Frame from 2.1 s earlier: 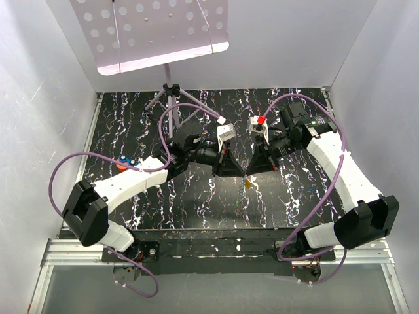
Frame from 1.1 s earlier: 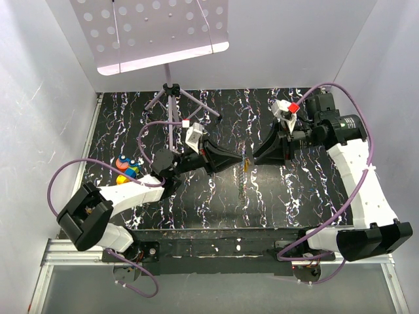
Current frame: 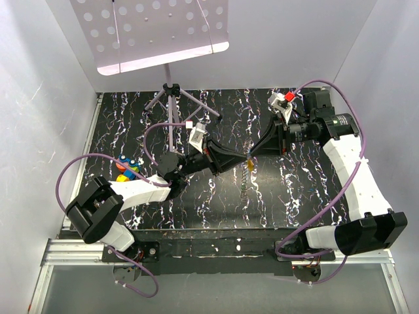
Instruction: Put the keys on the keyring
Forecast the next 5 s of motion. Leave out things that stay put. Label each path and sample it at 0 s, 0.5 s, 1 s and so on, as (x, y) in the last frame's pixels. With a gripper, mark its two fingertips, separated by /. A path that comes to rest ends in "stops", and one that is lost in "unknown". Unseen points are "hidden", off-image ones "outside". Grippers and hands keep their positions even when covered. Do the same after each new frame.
large metal keyring with blue grip: (245, 171) (246, 170) (247, 169) (247, 171) (247, 178) (245, 183) (239, 183) stops
yellow-capped key: (250, 164) (251, 163) (252, 162) (252, 164) (252, 171) (250, 176) (242, 177) stops
green-capped key: (244, 188) (245, 188) (246, 187) (246, 188) (246, 192) (244, 195) (239, 198) stops
robot's left gripper: (247, 156)/(247, 157) (248, 155)/(248, 155) (248, 153)/(248, 154) (248, 154)/(248, 154) (245, 152)/(246, 157) (228, 151)/(227, 161) (232, 166)/(231, 178) (235, 167)/(236, 174) (237, 170)/(238, 176) stops
robot's right gripper: (250, 152)/(250, 150) (250, 152)/(249, 151) (248, 152)/(248, 152) (248, 152)/(248, 152) (248, 156)/(248, 156) (248, 167)/(248, 167) (239, 171)/(239, 171) stops

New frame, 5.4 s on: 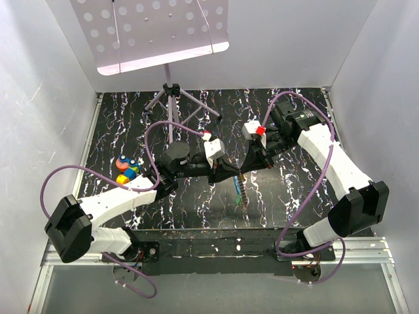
large metal keyring with blue grip: (239, 183) (240, 186) (237, 189) (234, 181) (236, 170) (239, 161) stops
yellow-capped key: (242, 177) (243, 178) (242, 180) (240, 171) (241, 160) (243, 151) stops
green-capped key: (238, 200) (237, 202) (234, 203) (230, 194) (231, 184) (235, 176) (237, 182) stops
robot's left gripper: (239, 171)/(240, 173) (241, 173)/(241, 174) (239, 175)/(239, 176) (237, 170)/(237, 171) (236, 147)/(236, 148) (240, 144)/(240, 144) stops
robot's right gripper: (239, 171)/(239, 171) (240, 172)/(240, 172) (242, 173)/(241, 170) (245, 164)/(243, 159) (249, 150)/(248, 144) (252, 137)/(252, 132) (250, 140)/(250, 137) (248, 142)/(248, 140) (247, 143)/(246, 141) (245, 144)/(245, 144) (245, 147)/(245, 147)

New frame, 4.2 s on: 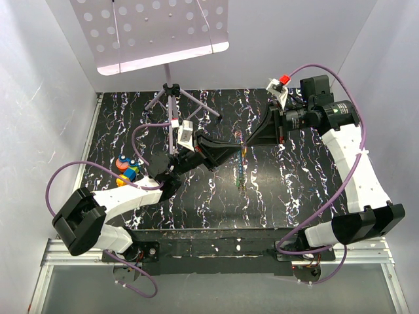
large metal keyring with blue grip: (240, 163) (239, 162) (238, 163) (237, 163) (237, 163) (238, 162) (238, 163) (238, 164) (238, 168) (239, 171) (240, 172)
yellow-capped key: (244, 150) (244, 150) (244, 156) (242, 158) (242, 157) (243, 155) (243, 155) (244, 158) (244, 164) (244, 167) (245, 168)
green-capped key: (238, 182) (236, 181) (235, 180) (233, 182) (233, 183) (236, 183) (236, 182) (234, 182) (234, 188) (238, 190) (240, 191)
robot's left gripper: (241, 145)/(241, 145) (241, 144)/(241, 145) (240, 144)/(240, 144) (238, 143)/(238, 144) (238, 145)/(239, 146) (239, 145)/(239, 145) (239, 143)/(239, 143) (237, 142)/(238, 145) (229, 134)/(230, 146) (235, 153)/(237, 160) (238, 158)/(240, 163)
robot's right gripper: (246, 143)/(246, 141) (245, 144)/(245, 144) (245, 150)/(245, 150) (245, 153)/(244, 150) (245, 148)/(244, 143) (243, 148)/(241, 144) (240, 148)/(240, 148) (240, 149)/(240, 149) (242, 156)/(242, 156) stops

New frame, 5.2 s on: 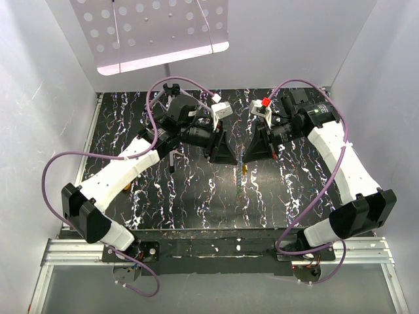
large metal keyring with blue grip: (240, 173) (239, 172) (240, 172) (239, 173) (237, 174) (235, 175) (230, 171) (230, 165) stops
yellow-capped key: (244, 168) (244, 167) (244, 167) (243, 167) (242, 168) (240, 169) (234, 163) (233, 156) stops
green-capped key: (238, 192) (237, 192) (238, 191) (237, 191) (235, 192) (232, 193) (229, 189) (231, 182) (228, 185) stops
robot's left gripper: (235, 156)/(237, 162) (236, 149)/(237, 155) (239, 156)/(240, 159) (239, 158)/(240, 162) (241, 159)/(242, 161) (238, 162)/(238, 163) (233, 156)/(233, 157) (230, 152)/(230, 153) stops
robot's right gripper: (242, 160)/(242, 160) (242, 159)/(242, 159) (241, 160)/(241, 160) (241, 160)/(241, 160) (241, 160)/(241, 160) (241, 163)/(240, 158) (247, 142)/(245, 130) (243, 168)/(238, 153) (238, 161)/(234, 148) (235, 158)/(232, 146) (233, 152)/(233, 152)

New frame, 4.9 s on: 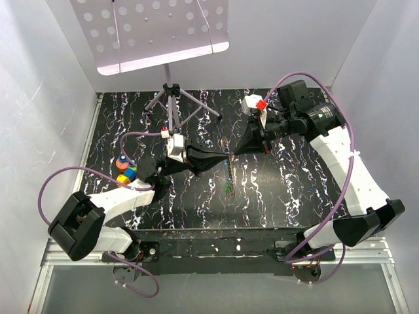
large metal keyring with blue grip: (228, 167) (228, 167) (227, 168) (226, 169) (225, 164) (225, 156) (226, 149) (235, 154) (241, 158) (244, 158) (244, 156)
yellow-capped key: (231, 158) (230, 157) (230, 158) (229, 161) (229, 158) (230, 148) (232, 140) (241, 146) (246, 150) stops
green-capped key: (226, 187) (225, 186) (225, 188) (222, 187) (220, 182) (220, 175) (222, 170) (231, 174) (235, 176) (241, 174) (240, 175)
robot's left gripper: (228, 153)/(228, 154) (228, 153)/(228, 154) (228, 154)/(228, 155) (227, 154)/(227, 155) (225, 152)/(226, 153) (226, 140)/(226, 141) (228, 129)/(228, 130) (241, 139)/(241, 139) (245, 141)/(245, 142) (245, 138)/(245, 139) (245, 136)/(245, 137)
robot's right gripper: (233, 152)/(233, 152) (233, 156)/(232, 150) (232, 154)/(232, 153) (232, 156)/(232, 156) (233, 156)/(232, 150) (237, 147)/(235, 141) (248, 134)/(249, 129) (253, 133)/(252, 127) (253, 140)/(252, 134) (247, 141)/(247, 137) (246, 140)/(245, 136)

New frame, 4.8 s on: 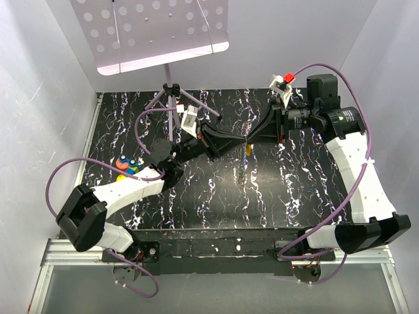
large metal keyring with blue grip: (244, 156) (244, 156) (244, 156) (238, 161) (236, 162) (232, 163) (228, 164) (232, 160) stops
yellow-capped key: (248, 148) (249, 145) (249, 146) (240, 155) (238, 155) stops
green-capped key: (240, 175) (241, 176) (243, 175) (233, 177) (233, 179) (230, 182) (225, 180) (230, 176) (229, 179) (226, 181) (230, 182)
robot's left gripper: (245, 137)/(245, 138) (245, 135)/(245, 136) (245, 136)/(245, 137) (240, 146)/(240, 146) (237, 146)/(237, 147) (236, 143)/(236, 144) stops
robot's right gripper: (246, 140)/(246, 137) (244, 139)/(244, 135) (244, 139)/(244, 136) (249, 137)/(248, 130) (238, 144)/(236, 138) (238, 146)/(236, 141) stops

